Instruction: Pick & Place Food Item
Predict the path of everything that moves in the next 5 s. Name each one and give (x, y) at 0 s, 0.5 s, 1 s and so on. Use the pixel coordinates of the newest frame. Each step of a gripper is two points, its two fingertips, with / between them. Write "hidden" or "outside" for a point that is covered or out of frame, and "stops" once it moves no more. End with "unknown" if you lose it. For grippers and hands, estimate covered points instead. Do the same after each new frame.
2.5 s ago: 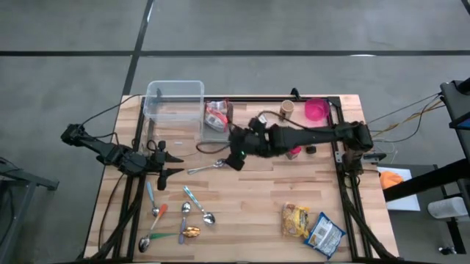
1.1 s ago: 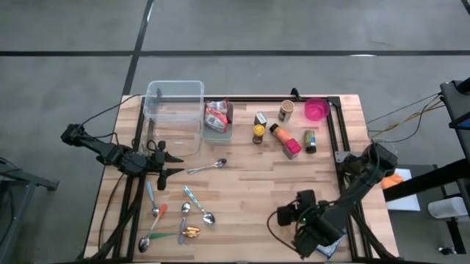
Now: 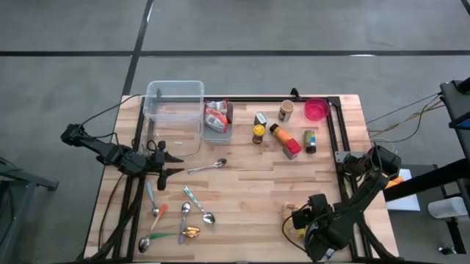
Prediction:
yellow snack bag: (295, 221) (294, 221) (293, 221) (292, 220) (293, 220) (293, 220) (293, 220) (293, 218) (293, 215) (294, 213) (294, 208)
robot's right gripper: (308, 208)/(315, 207) (302, 208)/(309, 207) (297, 200)/(304, 199) (295, 204)/(301, 202) (294, 206)/(303, 203) (294, 208)/(308, 205) (293, 209)/(306, 206) (294, 209)/(301, 207) (296, 208)/(298, 208) (296, 202)/(298, 202) (291, 191)/(292, 190)

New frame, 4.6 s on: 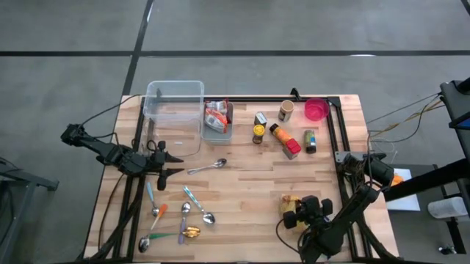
yellow snack bag: (295, 212) (294, 206) (293, 201) stops
robot's right gripper: (296, 200)/(297, 199) (291, 190)/(292, 190) (295, 193)/(298, 192) (295, 190)/(305, 188) (298, 184)/(307, 183) (290, 181)/(299, 179) (299, 182)/(308, 182) (294, 184)/(306, 183) (293, 186)/(307, 186) (291, 186)/(305, 186) (292, 186)/(303, 186)

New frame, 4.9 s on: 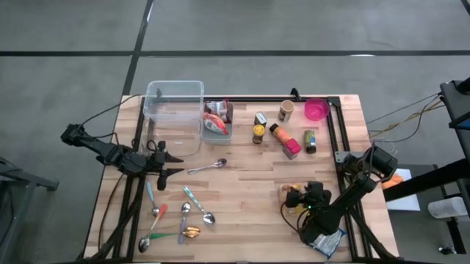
yellow snack bag: (293, 199) (293, 198) (287, 192) (278, 184) (270, 176) (260, 168) (249, 160) (230, 149) (216, 133) (214, 124) (214, 123)
robot's right gripper: (291, 187)/(304, 186) (295, 187)/(298, 187) (294, 186)/(295, 186) (286, 180)/(287, 180) (274, 171)/(275, 170) (265, 159)/(266, 158) (255, 153)/(255, 153) (230, 143)/(230, 143) (218, 126)/(218, 126) (218, 116)/(218, 116) (216, 116)/(216, 116)

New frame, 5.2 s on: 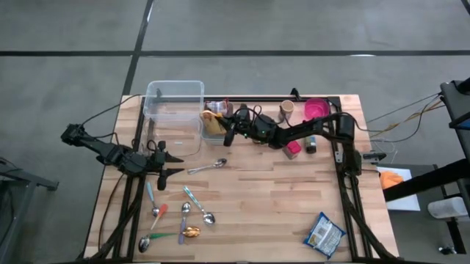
robot's right gripper: (216, 116)/(216, 116) (216, 114)/(216, 114) (219, 107)/(219, 107) (218, 107)/(218, 107) (216, 113)/(216, 113) (216, 114)/(216, 114) (213, 111)/(213, 111) (215, 113)/(215, 113) (215, 113)/(215, 113) (216, 109)/(216, 109) (214, 116)/(214, 116)

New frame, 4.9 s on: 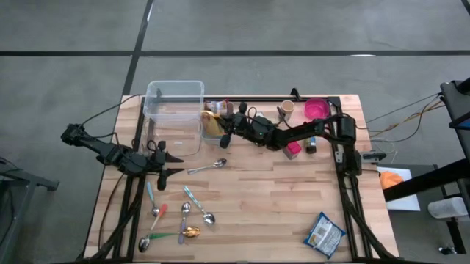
orange-red and white snack bag: hidden hidden hidden hidden (217, 125) (217, 125) (217, 125) (217, 125) (217, 124) (218, 121) (220, 115)
robot's right gripper: (214, 115)/(214, 115) (212, 119)/(212, 119) (212, 122)/(212, 122) (217, 128)/(217, 128) (217, 130)/(217, 130) (215, 131)/(219, 126) (215, 125)/(221, 116) (213, 141)/(216, 131) (207, 141)/(211, 133) (210, 134)/(215, 126) (212, 127)/(218, 120)

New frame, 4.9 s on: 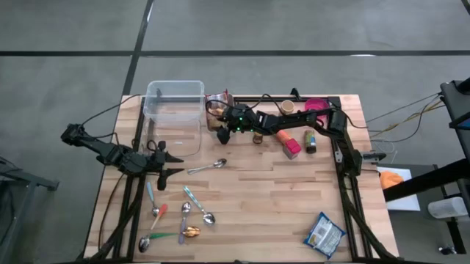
robot's right gripper: (213, 127)/(218, 120) (210, 133)/(216, 127) (207, 134)/(214, 129) (207, 130)/(214, 121) (236, 145)/(243, 133) (268, 170)/(275, 159) (294, 189)/(306, 184) (314, 210)/(328, 208) (319, 213)/(333, 211) (317, 217)/(330, 215) (316, 218)/(327, 216)

